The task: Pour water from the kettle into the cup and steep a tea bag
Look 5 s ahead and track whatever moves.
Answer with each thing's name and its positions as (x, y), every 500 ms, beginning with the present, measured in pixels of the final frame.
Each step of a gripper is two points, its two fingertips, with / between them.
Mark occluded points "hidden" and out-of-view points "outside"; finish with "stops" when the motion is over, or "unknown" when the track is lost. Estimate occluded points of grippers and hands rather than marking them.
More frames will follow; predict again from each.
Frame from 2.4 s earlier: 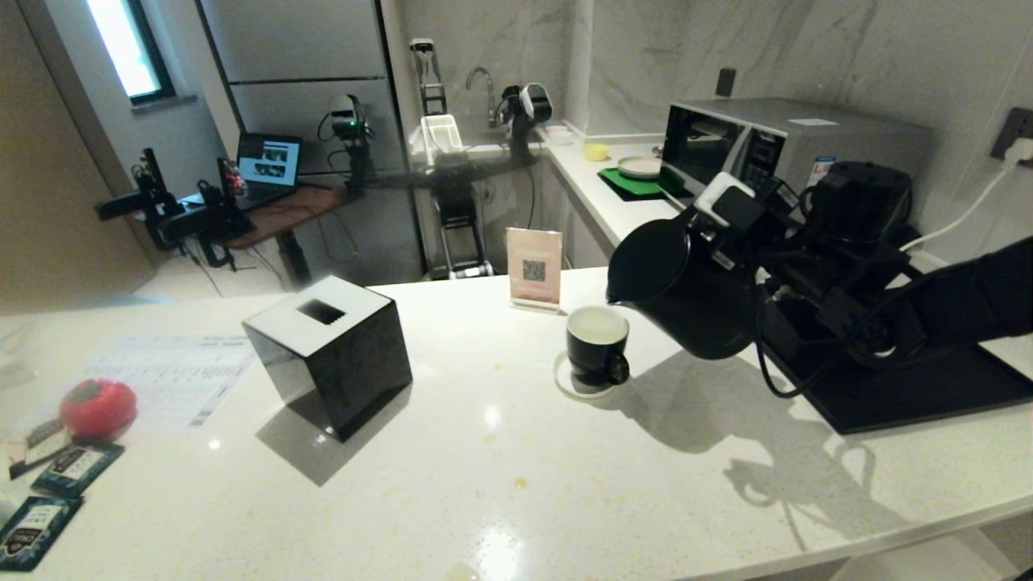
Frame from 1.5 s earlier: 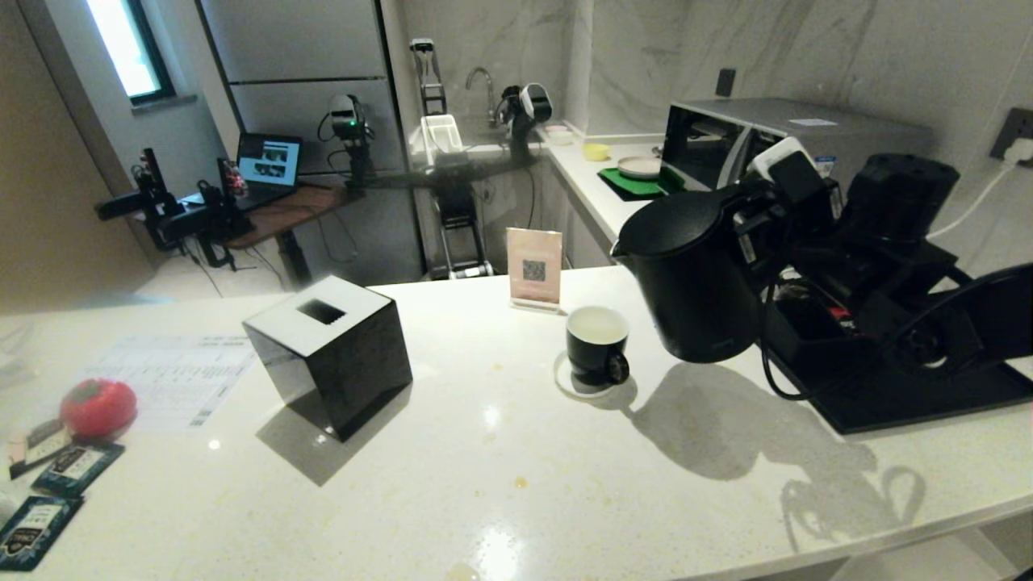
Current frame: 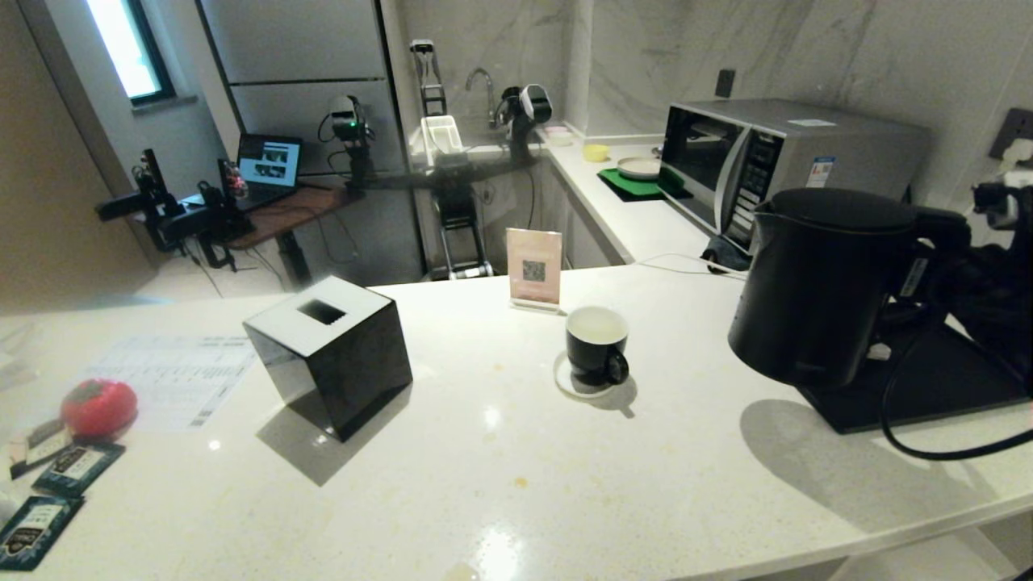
black electric kettle: (831, 286) (896, 286) (976, 291) (1016, 303) (1028, 318) (1026, 310) (1006, 299) (987, 298) (978, 302) stops
robot's right gripper: (911, 237)/(937, 238) (983, 242)/(1013, 245) outside outside outside outside outside outside outside outside outside

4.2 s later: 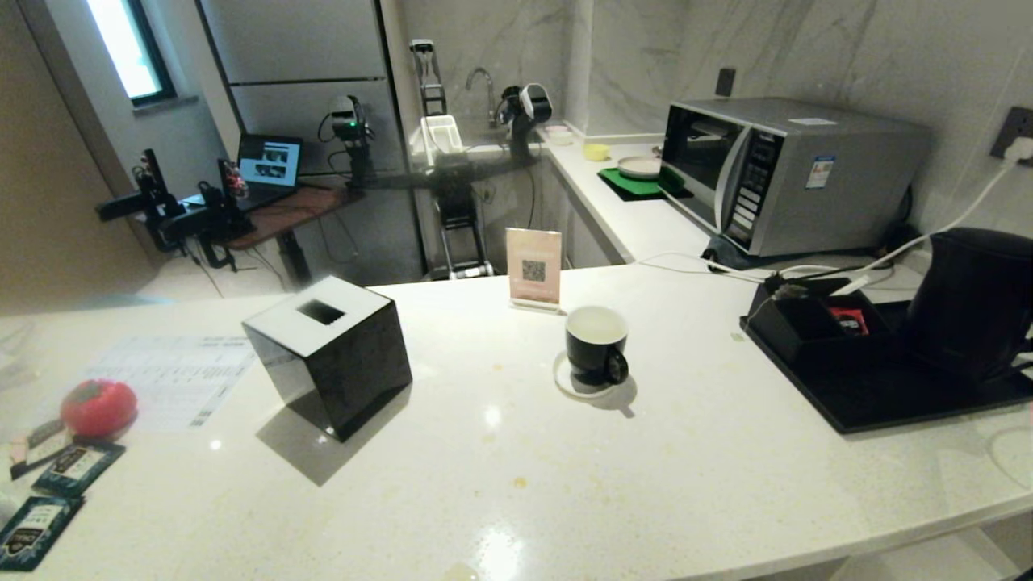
robot's right gripper: outside outside outside outside (1028, 288)/outside (1019, 300)/outside (1020, 315)/outside outside outside outside outside

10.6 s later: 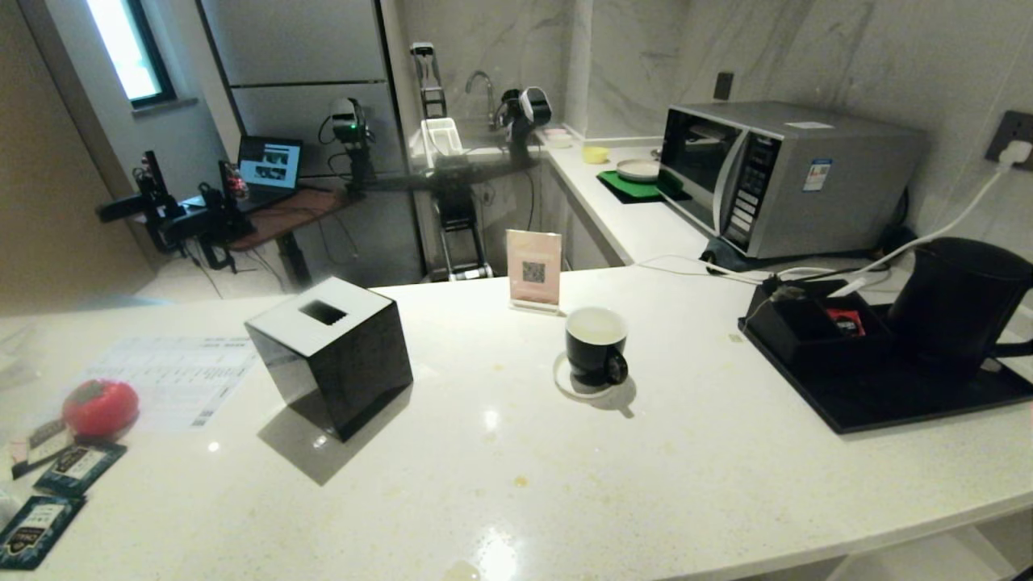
robot's right gripper: outside (1013, 309)/(1016, 309) (920, 266)/(922, 267) (859, 255)/(863, 256) (808, 268)/(851, 276) (780, 271)/(836, 275) (774, 279)/(834, 282) (771, 285)/(833, 288) (769, 289)/(831, 291) (786, 287)/(814, 288) (800, 286)/(801, 286)

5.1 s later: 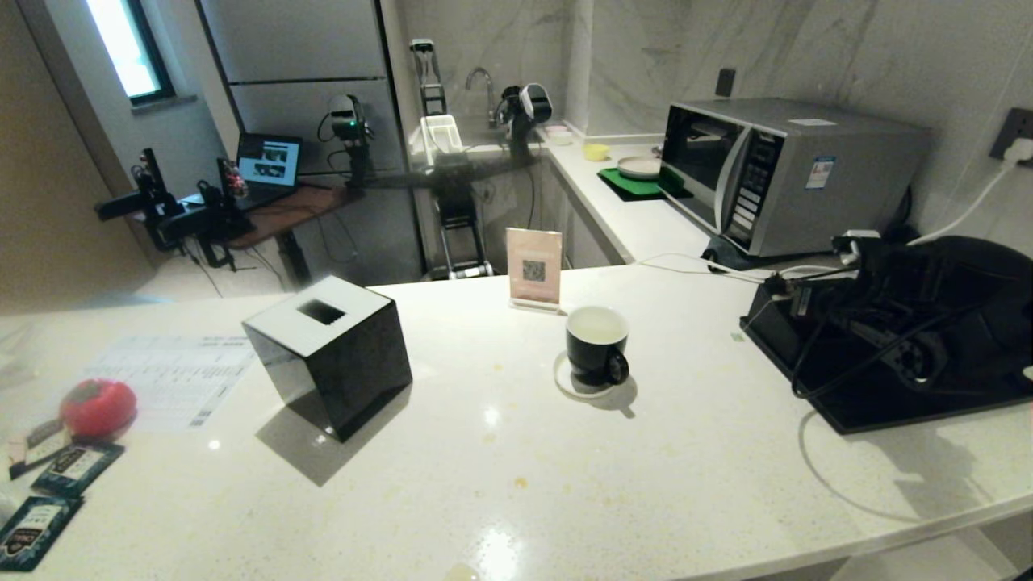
tea bag with string and tag: (781, 290) (792, 279) (802, 268) (812, 257) (811, 233) (799, 209) (777, 193) (757, 183) (740, 175) (727, 171) (696, 174)
robot's right gripper: (800, 285)/(802, 285) (807, 269)/(809, 269) (817, 256)/(818, 256) (823, 243)/(825, 243) (823, 221)/(824, 222) (812, 196)/(814, 196) (792, 185)/(793, 185) (773, 176)/(775, 176) (753, 165)/(755, 165) (745, 157)/(747, 157) (714, 161)/(716, 161)

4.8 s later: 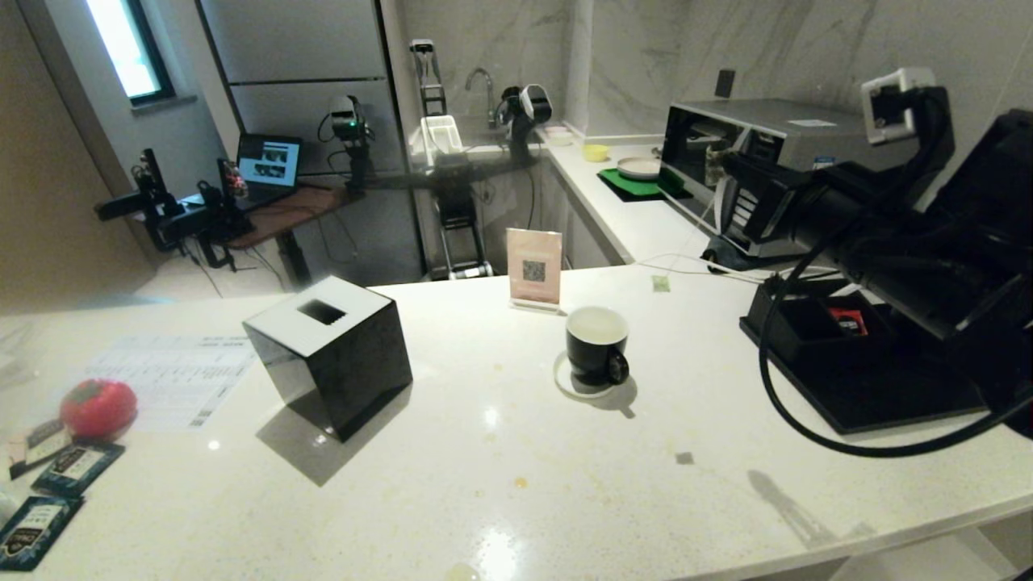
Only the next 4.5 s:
tea bag with string and tag: (713, 168) (671, 184) (647, 198) (634, 205) (630, 208) (626, 202) (621, 188) (620, 171) (622, 149) (625, 140)
robot's left gripper: outside outside outside outside outside (35, 516)/(38, 516) (165, 310)/(168, 311) (366, 260)/(368, 260) (469, 254)/(471, 254) (517, 289)/(529, 292)
robot's right gripper: (730, 159)/(732, 159) (686, 173)/(688, 173) (662, 187)/(664, 186) (648, 192)/(650, 191) (644, 192)/(646, 191) (641, 191)/(643, 191) (637, 179)/(638, 179) (636, 154)/(637, 154) (639, 131)/(641, 131) (641, 126)/(643, 126)

